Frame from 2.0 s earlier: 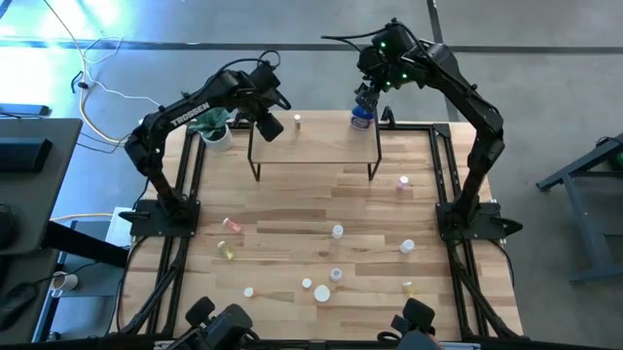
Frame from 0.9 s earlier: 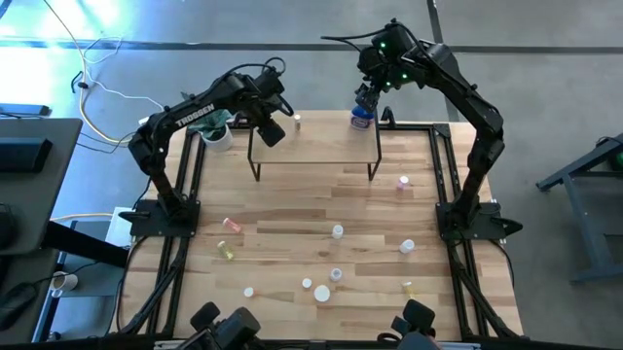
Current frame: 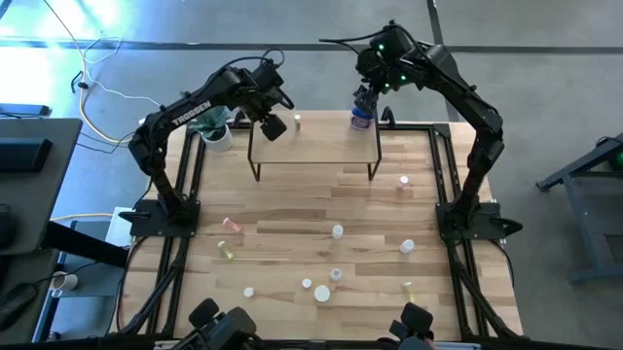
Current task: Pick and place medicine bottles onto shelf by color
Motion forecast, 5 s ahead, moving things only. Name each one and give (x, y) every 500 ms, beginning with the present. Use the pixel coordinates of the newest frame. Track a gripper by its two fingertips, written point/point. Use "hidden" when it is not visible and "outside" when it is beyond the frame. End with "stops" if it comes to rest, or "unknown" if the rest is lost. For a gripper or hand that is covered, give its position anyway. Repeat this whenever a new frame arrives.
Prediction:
robot's left gripper: (265, 116)/(273, 126) (268, 116)/(275, 126) (270, 141)/(277, 150) (264, 158)/(271, 167) (259, 170)/(263, 180) stops
robot's right gripper: (354, 95)/(361, 82) (356, 99)/(363, 86) (360, 113)/(364, 100) (364, 140)/(370, 129) (359, 176)/(365, 166) (351, 201)/(359, 191) (348, 214)/(356, 204) (341, 231)/(345, 217) (336, 236)/(339, 222) (333, 239)/(337, 226) (333, 235)/(336, 228)

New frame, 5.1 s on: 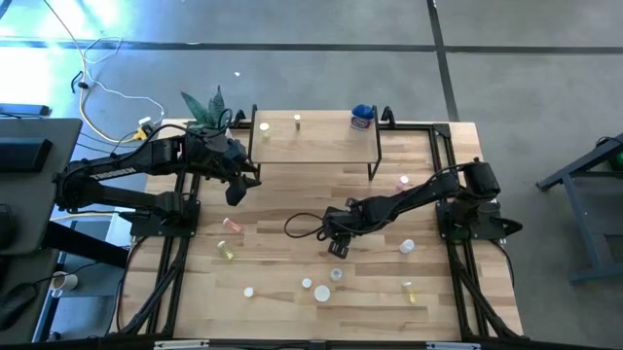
white medicine bottle: hidden hidden hidden hidden hidden hidden (322, 90) (331, 92) (341, 108) hidden hidden
robot's left gripper: (258, 171)/(261, 183) (258, 171)/(261, 183) (257, 172)/(260, 183) (258, 171)/(261, 183) (257, 166)/(261, 178) (257, 153)/(263, 164) (253, 142)/(261, 153) (249, 136)/(258, 147) stops
robot's right gripper: (333, 235)/(336, 229) (329, 235)/(332, 229) (319, 222)/(323, 215) (313, 195)/(316, 189) (314, 161)/(318, 154) (318, 123)/(322, 116) (319, 84)/(325, 79) (327, 83)/(333, 77) (345, 118)/(349, 113) (349, 135)/(353, 130) (347, 143)/(351, 137)

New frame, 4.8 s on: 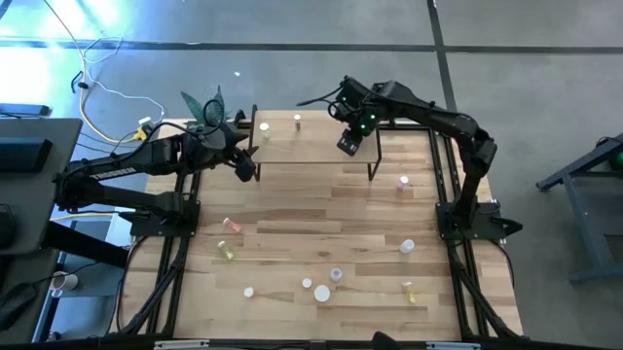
robot's left gripper: (249, 136)/(258, 147) (250, 136)/(258, 147) (252, 141)/(260, 152) (254, 142)/(261, 154) (258, 150)/(263, 162) (257, 147)/(262, 160) (258, 165)/(260, 178) (259, 171)/(261, 184) (259, 177)/(260, 190) stops
robot's right gripper: (346, 141)/(350, 136) (347, 144)/(352, 137) (344, 143)/(352, 133) (339, 132)/(348, 123) (337, 148)/(345, 136) (332, 205)/(338, 192) (331, 263)/(333, 249) (334, 282)/(335, 266) (333, 292)/(330, 272) (326, 300)/(320, 281) (324, 303)/(318, 285)

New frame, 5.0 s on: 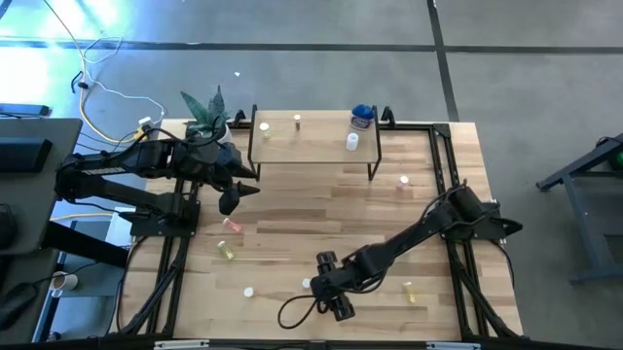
large amber bottle with white cap: hidden hidden hidden hidden hidden (290, 189) (296, 157) (308, 108) (327, 92) hidden hidden
robot's left gripper: (258, 178)/(259, 191) (257, 178)/(259, 191) (253, 178)/(256, 191) (253, 178)/(256, 191) (253, 177)/(255, 191) (239, 156)/(244, 170) (234, 135)/(241, 147) (235, 113)/(245, 124) (240, 108)/(251, 118) (240, 99)/(251, 109) (239, 99)/(250, 108)
robot's right gripper: (324, 303)/(318, 285) (322, 304)/(318, 288) (324, 305)/(321, 292) (321, 301)/(319, 286) (307, 263)/(308, 249) (291, 219)/(294, 207) (287, 159)/(292, 148) (303, 114)/(310, 105) (324, 92)/(332, 85) (322, 110)/(330, 103) (323, 121)/(330, 114)

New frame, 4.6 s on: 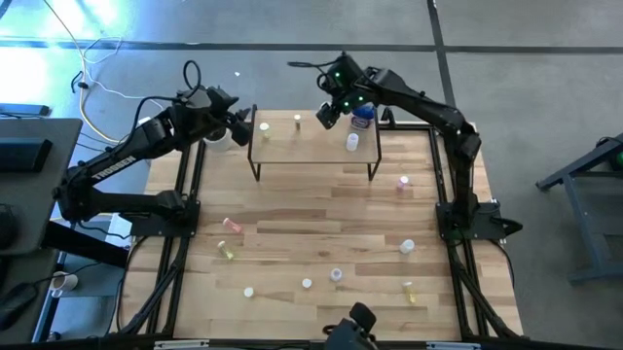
robot's left gripper: (239, 99)/(250, 108) (239, 99)/(250, 108) (240, 100)/(251, 110) (246, 106)/(255, 116) (237, 114)/(248, 122) (237, 144)/(246, 153) (243, 186)/(249, 199) (244, 215)/(247, 231) (243, 250)/(245, 267) (246, 275)/(246, 293) (249, 283)/(251, 300)
robot's right gripper: (321, 114)/(329, 107) (324, 122)/(331, 115) (325, 124)/(333, 116) (322, 119)/(332, 110) (321, 107)/(331, 97) (320, 99)/(331, 90) (316, 107)/(326, 97) (315, 131)/(324, 118) (315, 143)/(324, 130) (314, 149)/(322, 136) (314, 151)/(323, 138)

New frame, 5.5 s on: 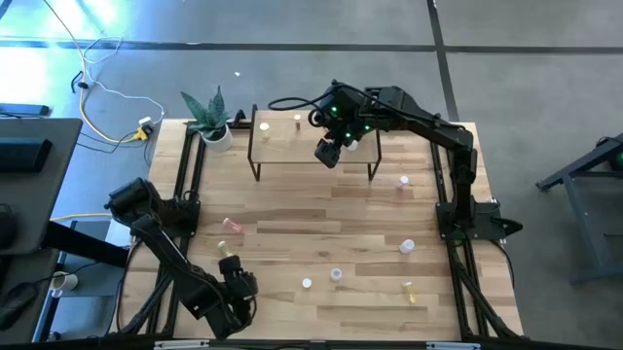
robot's left gripper: (251, 281)/(254, 296) (251, 288)/(253, 297) (253, 288)/(254, 296) (263, 262)/(264, 270) (263, 188)/(265, 196) (240, 103)/(246, 109) (247, 80)/(253, 85) (263, 97)/(268, 101) (269, 110)/(274, 114) (261, 112)/(266, 116) (261, 112)/(266, 116)
robot's right gripper: (316, 153)/(325, 139) (318, 150)/(327, 137) (319, 151)/(328, 137) (321, 151)/(330, 137) (322, 149)/(330, 135) (322, 144)/(331, 130) (329, 128)/(338, 114) (339, 111)/(350, 99) stops

